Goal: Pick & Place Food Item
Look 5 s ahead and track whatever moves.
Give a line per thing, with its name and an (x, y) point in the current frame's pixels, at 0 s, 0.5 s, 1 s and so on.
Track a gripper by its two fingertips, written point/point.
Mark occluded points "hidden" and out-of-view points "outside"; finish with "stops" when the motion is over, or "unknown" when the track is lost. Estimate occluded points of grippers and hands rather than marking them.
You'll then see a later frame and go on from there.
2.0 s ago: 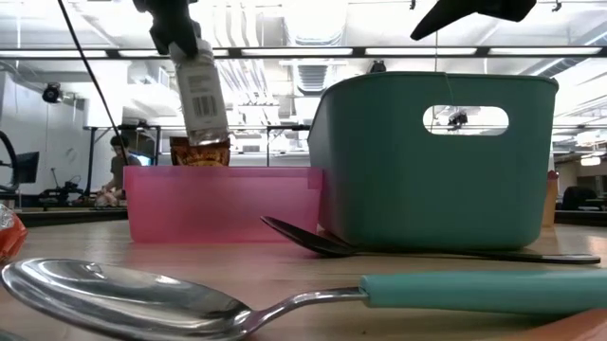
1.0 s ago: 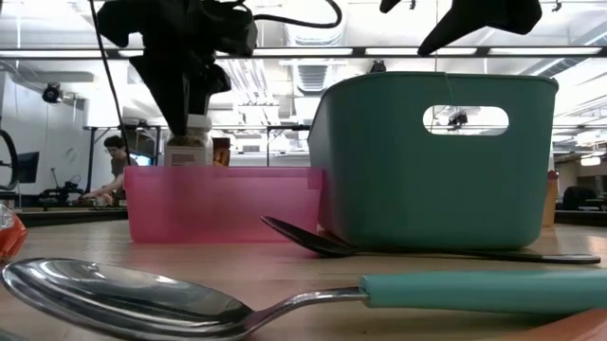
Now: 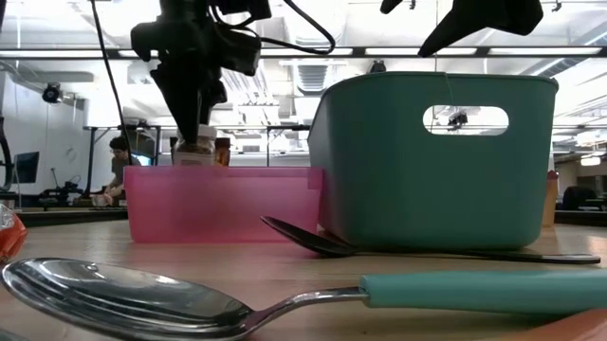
robot's left gripper: (200, 145)/(193, 140) (196, 160)/(189, 157) (198, 162)/(186, 157) (201, 147)/(191, 136) (195, 89)/(189, 52) (178, 33)/outside (175, 5)/outside outside outside outside outside
robot's right gripper: (385, 14)/(419, 54) (386, 14)/(419, 53) (387, 14)/(420, 54) (387, 13)/(420, 53) (400, 14)/(440, 57) outside/(522, 35) outside outside outside outside outside

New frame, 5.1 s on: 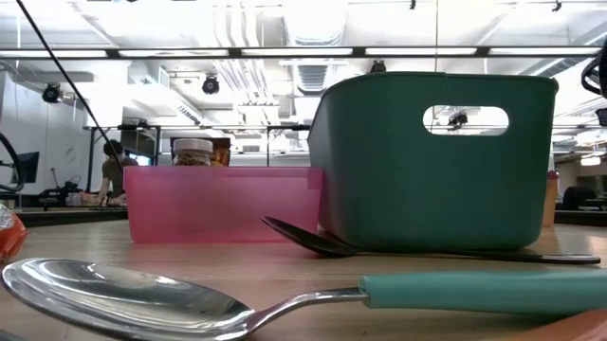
yellow-handled spoon: hidden hidden (605, 229) (605, 222) hidden (599, 60) (533, 50) (435, 61) (401, 106) hidden hidden
robot's right gripper: outside outside outside outside outside outside (537, 43)/(542, 44) (408, 59)/(411, 61) (386, 110)/(390, 112) (385, 152)/(389, 153) (388, 182)/(392, 183)

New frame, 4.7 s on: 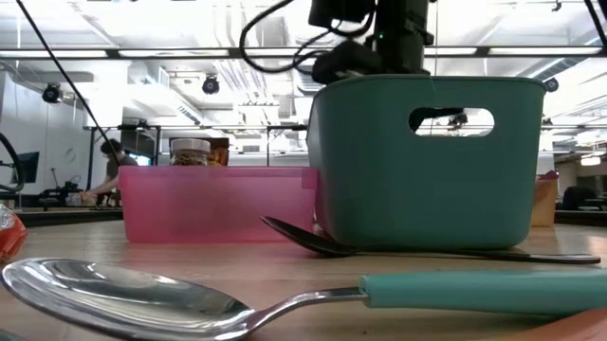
robot's right gripper: (385, 162)/(389, 163) (392, 196)/(396, 196) (399, 208)/(403, 209) (397, 211)/(404, 211) (385, 209)/(416, 213) (381, 197)/(418, 203) (363, 109)/(401, 128) (438, 60)/(480, 72) (583, 99)/outside outside outside

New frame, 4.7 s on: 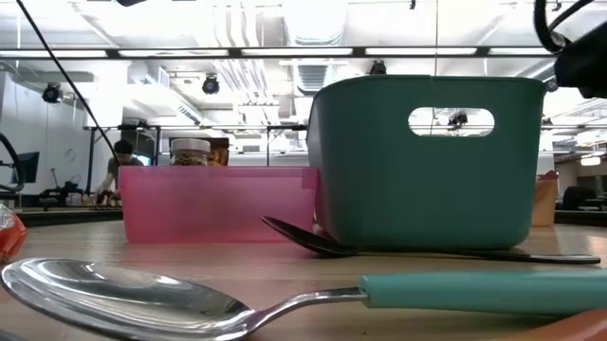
all-metal spoon: hidden hidden hidden hidden (605, 210) (605, 163) (605, 74) (525, 35) (433, 75) hidden hidden
robot's right gripper: outside outside outside outside outside outside outside (491, 44)/(492, 44) (397, 85)/(398, 85) (393, 130)/(394, 131) (386, 153)/(386, 153)

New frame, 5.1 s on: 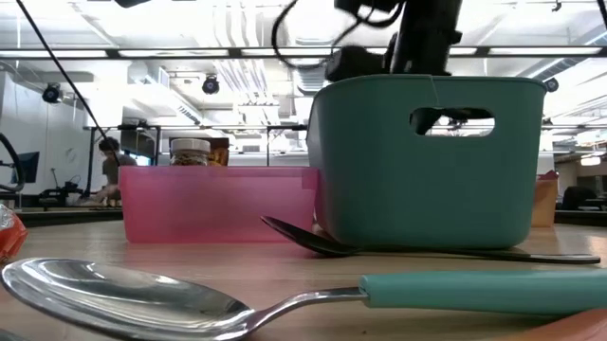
robot's left gripper: outside outside outside outside outside outside outside (182, 11)/outside (189, 15)/outside (192, 33)/outside (215, 23)/outside
robot's right gripper: (392, 162)/(393, 162) (395, 194)/(396, 195) (406, 214)/(407, 214) (406, 215)/(407, 215) (407, 216)/(408, 216) (386, 202)/(410, 205) (350, 94)/(377, 104) (364, 31)/(396, 43) (354, 34)/(382, 43) (352, 103)/(369, 108) (343, 160)/(357, 164)

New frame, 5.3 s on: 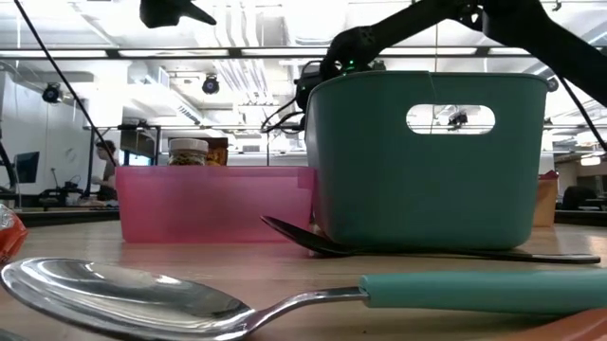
robot's right gripper: (335, 173)/(349, 178) (333, 181)/(348, 186) (328, 181)/(343, 187) (330, 184)/(345, 189) (330, 184)/(344, 188) (328, 185)/(346, 189) (305, 181)/(331, 188) (311, 189)/(336, 194) (319, 202)/(343, 205) (326, 205)/(336, 207) (333, 202)/(333, 202)

